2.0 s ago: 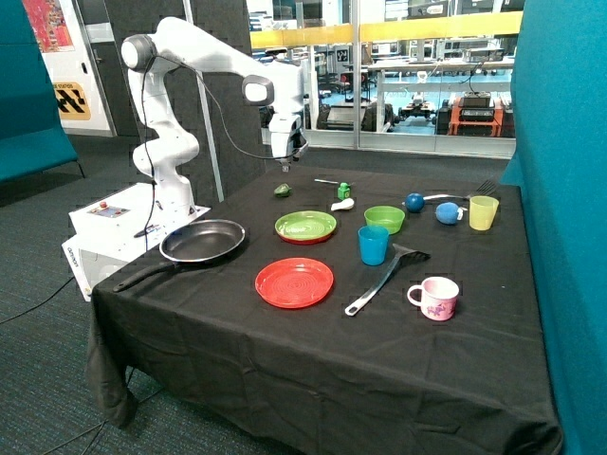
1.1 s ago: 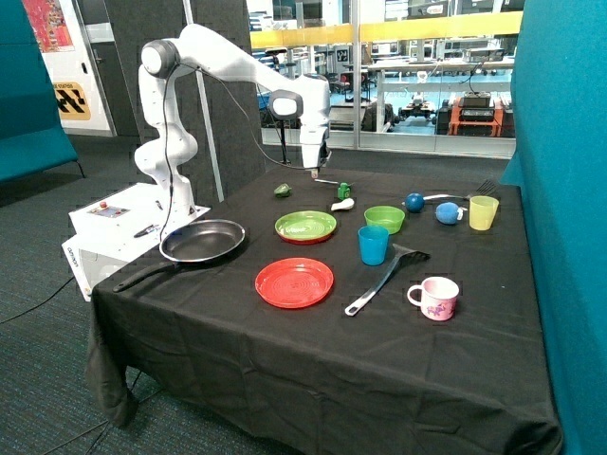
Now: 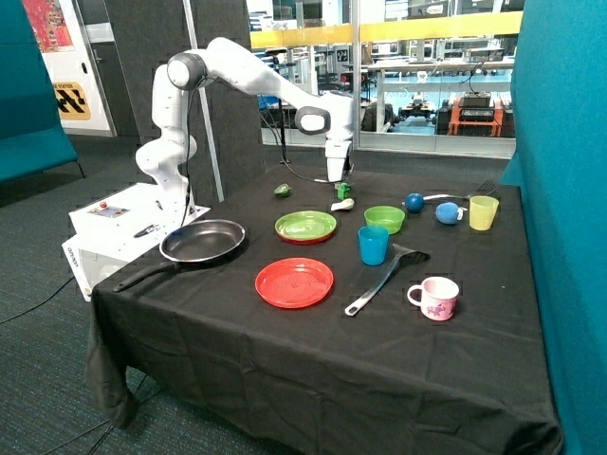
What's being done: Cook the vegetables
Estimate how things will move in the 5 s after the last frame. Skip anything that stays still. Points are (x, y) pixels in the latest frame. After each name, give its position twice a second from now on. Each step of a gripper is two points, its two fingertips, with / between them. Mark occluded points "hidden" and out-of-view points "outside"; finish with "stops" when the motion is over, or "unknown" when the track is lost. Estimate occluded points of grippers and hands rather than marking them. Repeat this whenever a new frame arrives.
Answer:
white toy vegetable: (343, 204) (343, 204) (343, 204) (343, 204) (343, 204) (343, 204) (343, 204) (343, 204) (343, 204) (340, 201) (335, 193)
gripper: (339, 191)/(342, 182) (344, 194)/(347, 185) (346, 199)/(349, 190) (348, 201)/(350, 192) (348, 205)/(350, 197) (348, 207)/(349, 203) (349, 207)/(350, 205) (350, 207)/(350, 207) (349, 207)/(349, 207) (347, 203)/(347, 203) (341, 194)/(341, 194)

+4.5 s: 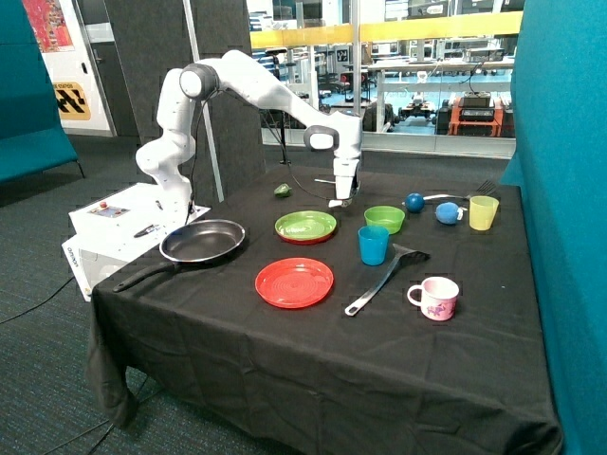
white toy vegetable: (340, 201) (335, 193) (321, 183) (297, 179) (272, 186) (253, 197) (233, 210) (222, 219) (216, 224) (216, 229) (218, 234)
gripper: (347, 203)/(347, 203) (341, 194)/(341, 194) (326, 183)/(326, 183) (304, 181)/(304, 181) (277, 187)/(277, 187) (258, 197)/(258, 197) (238, 210)/(238, 210) (224, 221)/(224, 221) (220, 225)/(220, 225) (211, 235)/(226, 226) (213, 241)/(232, 229)

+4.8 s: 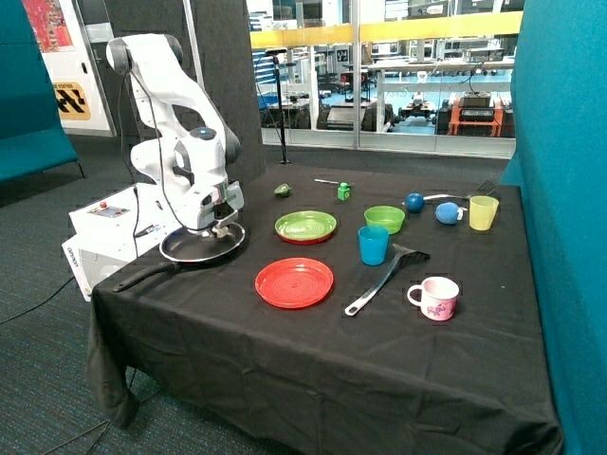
gripper: (210, 240)/(229, 228) (215, 243)/(233, 231) (213, 243)/(232, 231) (221, 230)/(237, 218) (240, 213)/(251, 203) (258, 202)/(264, 193) (268, 192)/(273, 184) (281, 181)/(284, 174) (291, 178)/(290, 171) (288, 176)/(285, 169) (279, 180)/(277, 174)

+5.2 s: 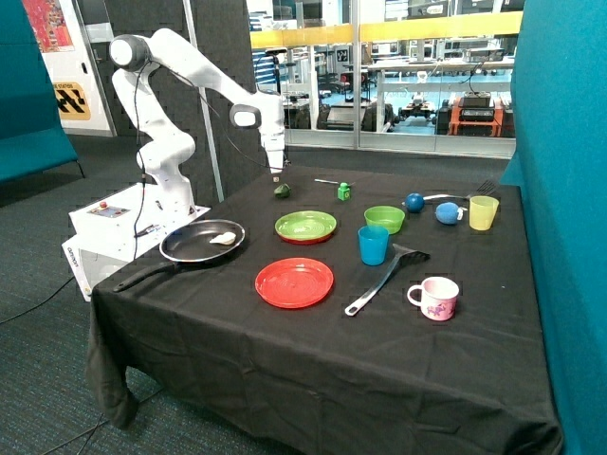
dark green toy vegetable: (283, 191) (283, 191) (283, 191) (283, 191) (283, 191) (283, 191) (283, 191) (284, 188) (283, 180) (277, 180) (268, 185)
gripper: (277, 181)/(275, 175) (275, 186)/(274, 179) (281, 189)/(279, 183) (284, 192)/(282, 186) (286, 194)/(284, 188) (286, 192)/(286, 192) (287, 193)/(287, 193) (289, 191)/(289, 191) (289, 181)/(289, 181) (283, 180)/(283, 180) (270, 187)/(270, 187)

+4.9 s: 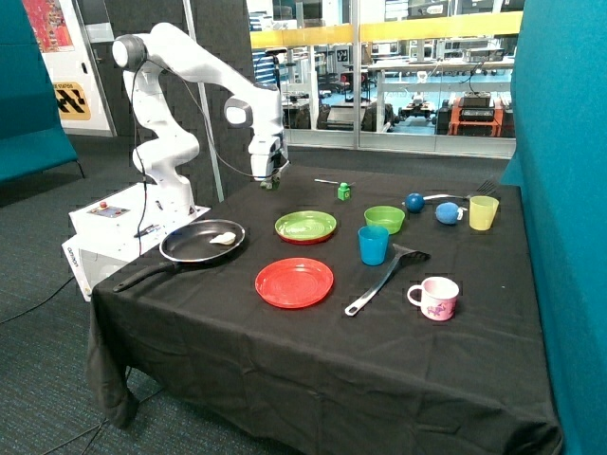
dark green toy vegetable: (270, 183) (257, 193) (242, 207) (227, 218) (216, 225) (212, 229) (207, 232) stops
gripper: (273, 186)/(273, 186) (259, 194)/(259, 194) (244, 210)/(244, 210) (227, 220)/(227, 220) (219, 227)/(219, 227) (211, 233)/(225, 224) (209, 237)/(226, 224) (217, 229)/(219, 228) (227, 212)/(227, 212) (239, 199)/(240, 199) (256, 191)/(256, 191)

